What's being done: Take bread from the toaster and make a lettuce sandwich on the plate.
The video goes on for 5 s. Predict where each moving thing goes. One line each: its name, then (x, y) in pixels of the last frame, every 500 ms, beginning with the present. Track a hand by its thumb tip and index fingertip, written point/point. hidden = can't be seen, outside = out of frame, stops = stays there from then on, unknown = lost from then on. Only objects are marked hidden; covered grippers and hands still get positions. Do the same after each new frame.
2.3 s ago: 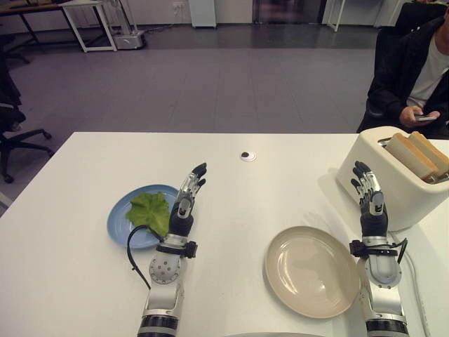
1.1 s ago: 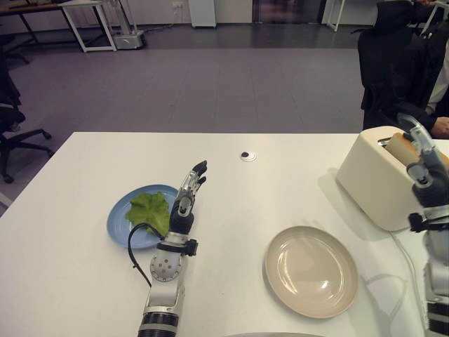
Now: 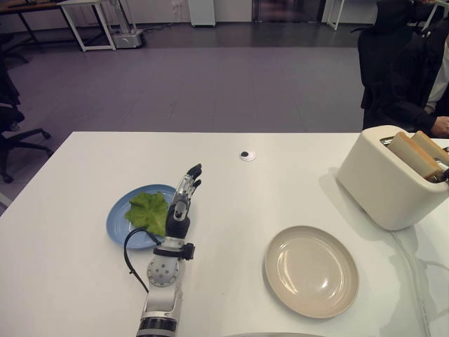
white bread slice: (426, 159) (429, 131) (349, 166) (334, 205) (320, 243) (308, 274) stops
green lettuce leaf: (150, 213) (150, 213) (150, 213) (150, 213) (150, 213) (151, 211) (154, 205) (158, 199) (236, 210) (300, 267) (310, 267)
left robot hand: (180, 204)/(200, 164) (179, 204)/(199, 164) (182, 203)/(202, 164) (174, 202)/(180, 167) (166, 201)/(159, 170) (159, 201)/(142, 174) (152, 200)/(144, 178) (145, 199)/(145, 183) (227, 204)/(233, 183) (284, 251)/(297, 235) (290, 239)/(299, 215)
right robot hand: (436, 161)/(446, 149) (448, 137)/(448, 122) (370, 162)/(358, 133) (387, 171)/(349, 144) (404, 180)/(339, 155) (418, 188)/(332, 164) (420, 188)/(335, 163) (422, 188)/(337, 162) (423, 182)/(337, 157) (417, 177)/(333, 154) (413, 156)/(389, 124)

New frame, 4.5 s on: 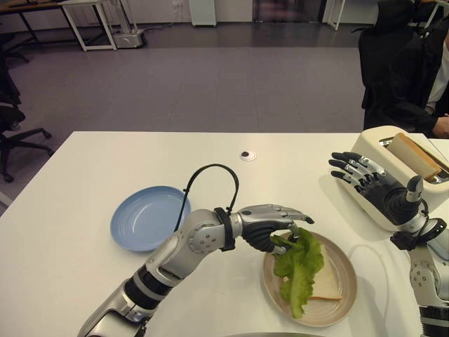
white bread slice: (308, 274) (308, 275) (308, 275) (308, 275) (308, 275) (308, 275) (307, 273) (304, 268) (298, 260) (276, 213) (266, 179)
white bread slice: (410, 161) (410, 161) (410, 161) (413, 155) (385, 162) (327, 224) (312, 269) (302, 262) (297, 255) (277, 208) (267, 173)
green lettuce leaf: (300, 267) (310, 267) (318, 267) (318, 267) (318, 267) (317, 270) (316, 271) (316, 265) (311, 258) (289, 213) (277, 179)
beige plate: (309, 278) (309, 278) (309, 278) (309, 278) (309, 278) (309, 278) (309, 276) (308, 271) (302, 261) (279, 213) (270, 178)
left robot hand: (284, 251)/(297, 235) (290, 239)/(299, 215) (274, 220)/(281, 190) (191, 183)/(202, 161) (191, 188)/(203, 163) (201, 195)/(217, 164) (206, 198)/(224, 166) (221, 226)/(239, 197) (252, 300)/(264, 283) (270, 262)/(275, 248) (277, 208)/(274, 187)
right robot hand: (417, 177)/(333, 154) (413, 156)/(389, 124) (411, 144)/(433, 110) (419, 160)/(433, 145) (402, 159)/(405, 141) (342, 208)/(332, 190) (333, 235)/(315, 222) (360, 217)/(324, 206) (351, 276)/(343, 265) (309, 254)/(304, 242) (284, 198)/(290, 175)

